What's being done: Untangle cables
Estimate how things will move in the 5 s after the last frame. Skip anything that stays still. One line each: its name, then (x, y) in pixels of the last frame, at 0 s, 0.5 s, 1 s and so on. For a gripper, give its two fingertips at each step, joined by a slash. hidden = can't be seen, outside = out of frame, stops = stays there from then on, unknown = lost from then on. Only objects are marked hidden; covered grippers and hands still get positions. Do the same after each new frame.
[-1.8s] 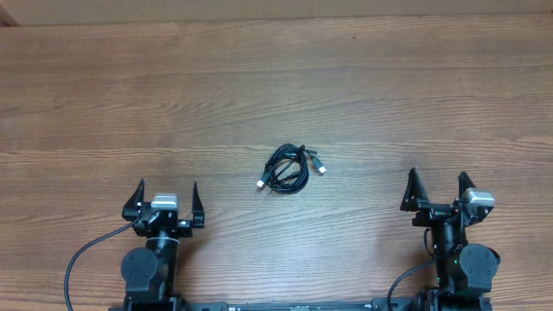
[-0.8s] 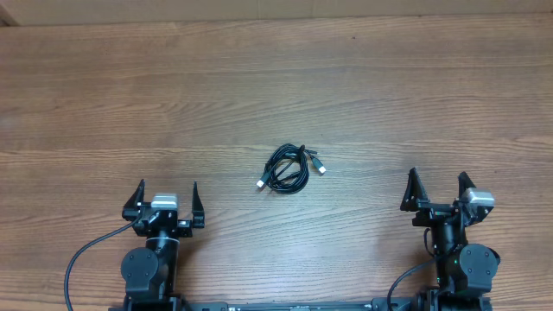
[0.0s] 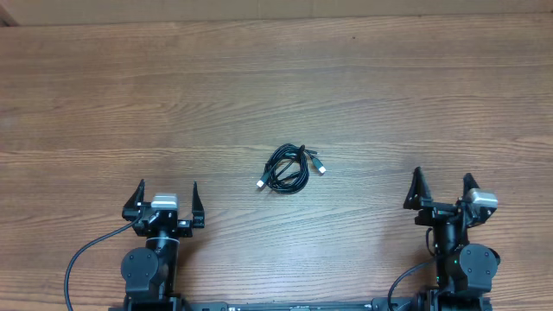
robot's left gripper: (146, 182)/(193, 184) (146, 182)/(193, 184) (146, 182)/(193, 184) (123, 168)/(179, 168) outside outside/(204, 10) outside outside outside/(229, 13) outside/(229, 15) (165, 17)/(205, 27)
robot's right gripper: (419, 169)/(465, 174) (426, 168)/(472, 176) (426, 168)/(472, 176) (433, 163)/(480, 171) (423, 169)/(469, 176) (480, 163)/(534, 177) (517, 126)/outside outside (383, 28)/(410, 50) (324, 76)/(356, 92) (266, 108)/(313, 95)

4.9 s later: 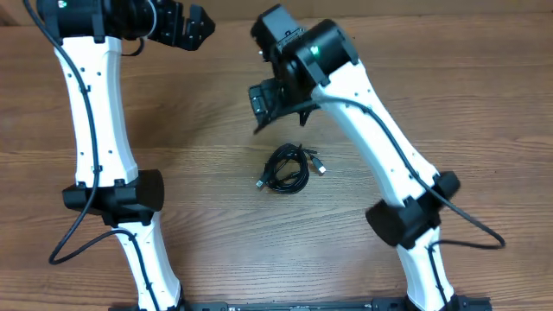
black cable with silver USB plug: (289, 169) (289, 169) (289, 169) (289, 169) (289, 169) (289, 169) (289, 169) (276, 64) (331, 68) (333, 49) (330, 59)
long black USB cable: (287, 171) (287, 171) (287, 171) (287, 171) (287, 171) (287, 171) (287, 171) (283, 62) (336, 60) (337, 43) (336, 51)
thin black USB cable: (290, 168) (290, 168) (290, 168) (290, 168) (290, 168) (290, 168) (290, 168) (278, 64) (332, 67) (334, 48) (332, 58)
robot's left gripper: (171, 16)/(211, 27) (158, 17)/(199, 27) (158, 19)/(199, 28) (156, 22)/(197, 31) (152, 23)/(194, 32) (150, 23)/(192, 32) (149, 23)/(192, 32) (153, 20)/(195, 30) (197, 29)/(228, 32) (314, 68)/(329, 81) (306, 44)/(318, 56)
robot's right gripper: (265, 113)/(310, 100) (365, 111)/(426, 115) (308, 152)/(344, 178) (279, 146)/(302, 171) (280, 164)/(283, 167) (275, 158)/(293, 177) (277, 158)/(277, 158) (297, 44)/(297, 44) (339, 2)/(339, 2) outside outside

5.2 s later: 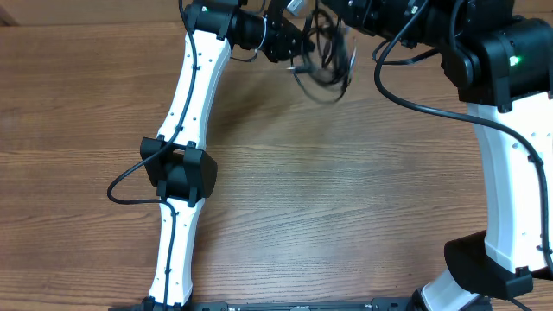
black cable with silver USB plug: (323, 59) (304, 41) (274, 30) (283, 41) (246, 24) (184, 41) (168, 49) (193, 69) (205, 86) (213, 95) (218, 92)
long black USB cable: (331, 50) (353, 28) (401, 28) (454, 43) (449, 38) (431, 47) (421, 65) (429, 86) (405, 129) (389, 152) (387, 155)
thin black USB cable: (325, 57) (307, 40) (281, 28) (292, 38) (264, 19) (213, 26) (195, 39) (212, 61) (222, 75) (228, 83) (230, 81)
robot's left gripper: (312, 43)/(313, 44) (274, 30)/(274, 30) (204, 23)/(204, 23) (204, 38)/(204, 38) outside outside (22, 16)/(22, 16) (110, 46)/(110, 46) (149, 68)/(150, 68) (155, 67)/(155, 67) (155, 66)/(155, 66)
robot's right gripper: outside outside (506, 5)/(506, 5) outside outside outside outside outside (532, 69)/outside (411, 54)/(454, 73) (343, 87)/(380, 111)

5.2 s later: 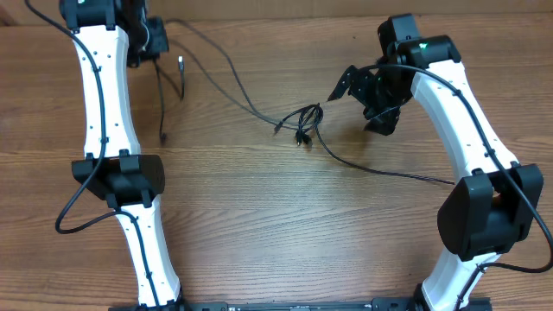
black cable with silver USB plug: (219, 89) (216, 74) (213, 58) (182, 88) (180, 90) (180, 90) (180, 90) (180, 90) (180, 90) (181, 88) (188, 86)
long black USB cable: (387, 155) (360, 140) (334, 125) (332, 124) (332, 124) (332, 124) (332, 124) (332, 124) (332, 124) (333, 124) (343, 120)
thin black USB cable: (231, 79) (226, 59) (222, 39) (206, 49) (207, 61) (225, 67) (228, 58) (223, 63) (220, 68) (215, 109) (240, 101)
robot's left gripper: (159, 48)/(159, 48) outside outside (147, 31)/(147, 30) (149, 55)/(150, 55) (201, 65)/(201, 65) (211, 50)/(211, 50) (200, 42)/(202, 42) (196, 41)/(197, 42) (151, 37)/(199, 42) (152, 32)/(201, 37)
robot's right gripper: (331, 101)/(364, 127) (286, 104)/(318, 130) (280, 95)/(311, 122) (256, 80)/(280, 109) (267, 66)/(286, 92) (270, 61)/(288, 85) (266, 65)/(283, 89) (258, 65)/(275, 89) (265, 83)/(265, 84) (275, 71)/(275, 71) (291, 19)/(291, 19)

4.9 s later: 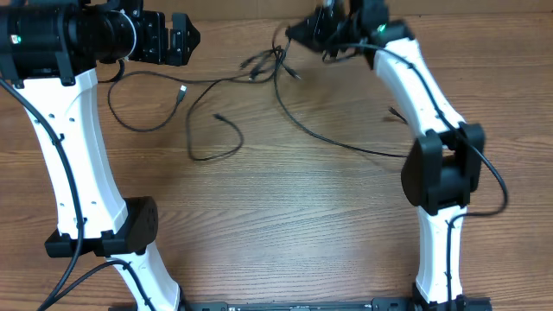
black cable with silver USB plug: (185, 88) (210, 71) (232, 69) (234, 67) (237, 67) (231, 72) (236, 68) (250, 62) (247, 66) (247, 66) (238, 68)
long black USB cable: (342, 121) (349, 116) (360, 116) (357, 117) (355, 118) (348, 121) (353, 120) (370, 116) (367, 117) (365, 117) (356, 120)
thin black USB cable: (230, 105) (309, 76) (342, 73) (339, 73) (337, 74) (325, 79) (335, 78) (356, 72) (351, 73) (349, 73) (340, 74)
robot's left gripper: (150, 32)/(199, 38) (201, 49)/(242, 52) (232, 45)/(270, 48) (245, 37)/(279, 40) (246, 29)/(281, 33) outside (264, 18)/(298, 25) (321, 35)/(346, 44) (318, 22)/(347, 35) (250, 11)/(285, 21) (262, 20)/(294, 35)
robot's right gripper: (290, 31)/(290, 31) outside outside outside outside outside outside outside outside outside outside

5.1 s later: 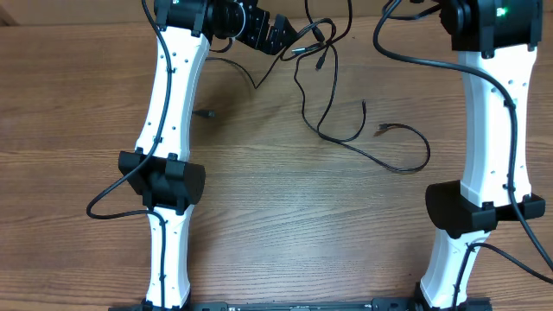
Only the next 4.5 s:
black cable with silver USB plug: (237, 68) (237, 68) (237, 68) (237, 68) (233, 68) (230, 77) (219, 79) (204, 79) (199, 81) (199, 86)
long black USB cable: (354, 121) (354, 121) (354, 121) (354, 121) (354, 124) (350, 122) (333, 115) (312, 107) (304, 105) (311, 117)
thin black USB cable: (338, 74) (338, 74) (339, 74) (339, 74) (337, 76) (340, 76) (388, 87) (447, 101) (470, 109) (470, 109)
robot's left gripper: (264, 21)/(295, 36) (265, 16)/(295, 32) (271, 20)/(298, 34) (275, 31)/(302, 47) (302, 40)/(302, 40) (291, 63)/(291, 63) (232, 45)/(232, 46) (203, 45)/(204, 45) stops

